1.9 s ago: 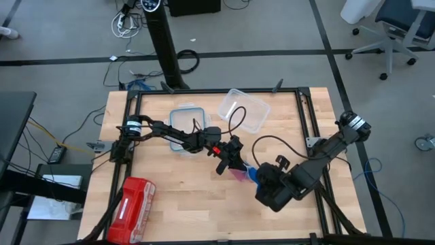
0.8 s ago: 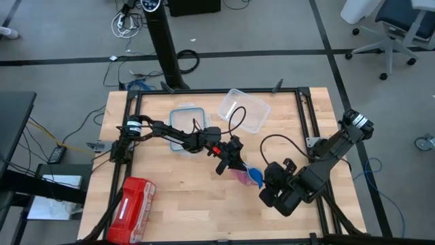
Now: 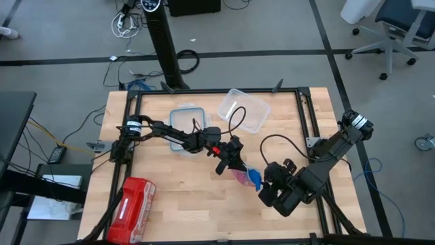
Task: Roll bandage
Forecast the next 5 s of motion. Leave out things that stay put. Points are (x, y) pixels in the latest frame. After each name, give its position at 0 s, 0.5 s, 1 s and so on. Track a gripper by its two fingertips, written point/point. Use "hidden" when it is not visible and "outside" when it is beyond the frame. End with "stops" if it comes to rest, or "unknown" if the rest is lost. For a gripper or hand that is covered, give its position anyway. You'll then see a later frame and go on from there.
clear zip bag with pink contents: (245, 176) (243, 171) (241, 170) (241, 168) (241, 167) (245, 171) (253, 171) (251, 174) (248, 171) (252, 173) (264, 182)
robot's right gripper: (261, 182)/(268, 174) (257, 177)/(263, 171) (255, 178)/(258, 174) (252, 173)/(254, 170) (255, 171)/(255, 171) (273, 184)/(273, 184) (266, 183)/(268, 178) (266, 180)/(270, 174) (262, 178)/(265, 172) (266, 177)/(266, 177) (274, 181)/(274, 181)

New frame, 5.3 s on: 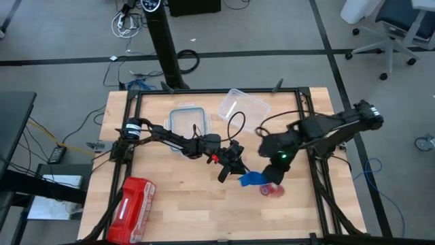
clear zip bag with pink contents: (271, 187) (261, 183) (258, 182) (262, 186) (260, 182) (259, 179) (257, 180) (256, 180) (257, 182) (256, 177) (255, 173)
robot's right gripper: (270, 184)/(270, 184) (259, 177)/(259, 177) (265, 182)/(265, 182) (272, 186)/(272, 186) (266, 175)/(266, 175) (270, 177)/(270, 177) (269, 175)/(269, 175) (267, 178)/(267, 178) (270, 175)/(270, 175) (260, 171)/(260, 171) (263, 169)/(263, 169)

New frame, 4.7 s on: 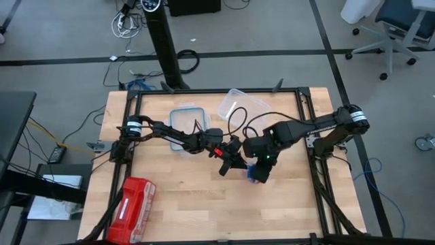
blue bandage: (253, 175) (251, 179) (258, 175) (256, 175) (254, 176) (256, 173) (257, 169) (259, 167) (262, 167) (261, 166) (254, 167)
clear zip bag with pink contents: (254, 174) (256, 173) (257, 176) (250, 175) (248, 174) (248, 174) (246, 173) (245, 172) (244, 173) (242, 174) (237, 176)
robot's right gripper: (261, 169)/(261, 169) (262, 170)/(262, 170) (267, 171)/(267, 171) (273, 173)/(274, 171) (257, 180)/(258, 178) (256, 188)/(257, 186) (266, 176)/(267, 176) (266, 176)/(269, 171) (267, 177)/(276, 169) (261, 172)/(269, 166) (251, 174)/(257, 167)

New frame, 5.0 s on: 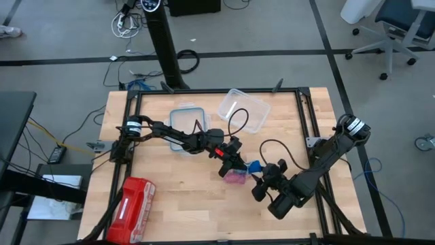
blue bandage: (254, 167) (255, 171) (257, 173) (257, 173) (257, 174) (258, 174) (258, 176) (259, 175) (261, 174) (263, 172) (259, 170)
clear zip bag with pink contents: (237, 176) (235, 177) (242, 175) (244, 175) (246, 175) (246, 176) (247, 178) (252, 180) (258, 182) (264, 184) (261, 181)
robot's left gripper: (249, 170)/(249, 170) (248, 171)/(248, 171) (248, 171)/(248, 171) (249, 170)/(249, 170) (249, 171)/(249, 171) (249, 171)/(249, 171) (248, 172)/(248, 173) (253, 163)/(247, 170) (258, 173)/(252, 181) (260, 170)/(253, 180) (250, 165)/(243, 175)
robot's right gripper: (251, 174)/(257, 167) (249, 179)/(254, 173) (258, 186)/(262, 180) (271, 188)/(275, 183) (267, 183)/(272, 177) (263, 180)/(265, 177) (265, 183)/(266, 183) (273, 186)/(273, 185) (274, 184)/(274, 183) (273, 183)/(273, 182) (267, 179)/(268, 177)

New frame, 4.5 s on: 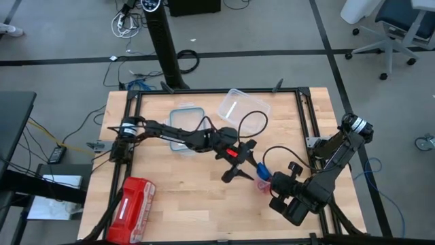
blue bandage: (263, 172) (259, 170) (255, 169) (251, 167) (251, 167) (250, 167) (251, 168) (252, 169) (253, 170) (252, 170) (249, 171)
clear zip bag with pink contents: (264, 184) (261, 181) (258, 177) (256, 174) (252, 175) (251, 175) (251, 176) (253, 177) (254, 178) (253, 178) (250, 178)
robot's left gripper: (260, 170)/(253, 180) (250, 165)/(243, 175) (250, 162)/(243, 170) (250, 163)/(242, 168) (248, 163)/(241, 164) (250, 161)/(243, 161) (249, 161)/(242, 162) (249, 167)/(243, 167) (248, 170)/(244, 170) (246, 167)/(244, 167) (239, 168)/(239, 168)
robot's right gripper: (273, 183)/(273, 182) (267, 179)/(268, 177) (265, 169)/(266, 168) (262, 171)/(262, 170) (260, 172)/(261, 170) (259, 174)/(259, 172) (263, 172)/(263, 171) (263, 172)/(263, 171) (261, 174)/(261, 172) stops

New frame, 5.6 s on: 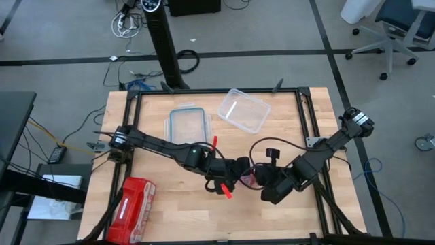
blue bandage: (249, 172) hidden hidden (254, 175) (253, 175) (253, 171) (254, 169) (258, 171) stops
clear zip bag with pink contents: (249, 178) (249, 178) hidden (258, 181) stops
robot's left gripper: (239, 170)/(239, 170) (241, 174)/(241, 174) (248, 172)/(248, 172) (249, 174)/(249, 174) (248, 180)/(245, 183) (252, 174)/(250, 177) (248, 169)/(246, 172) (248, 190)/(246, 193) (248, 184)/(247, 188) (244, 185)/(243, 189) (238, 173)/(238, 176)
robot's right gripper: (256, 173)/(256, 172) (249, 172)/(249, 171) (248, 182)/(248, 181) (253, 176)/(253, 174) (251, 178)/(252, 173) (248, 181)/(249, 176) (253, 181)/(254, 177) (264, 186)/(266, 182) (270, 180)/(273, 177) (269, 177)/(272, 174) (278, 179)/(281, 177)

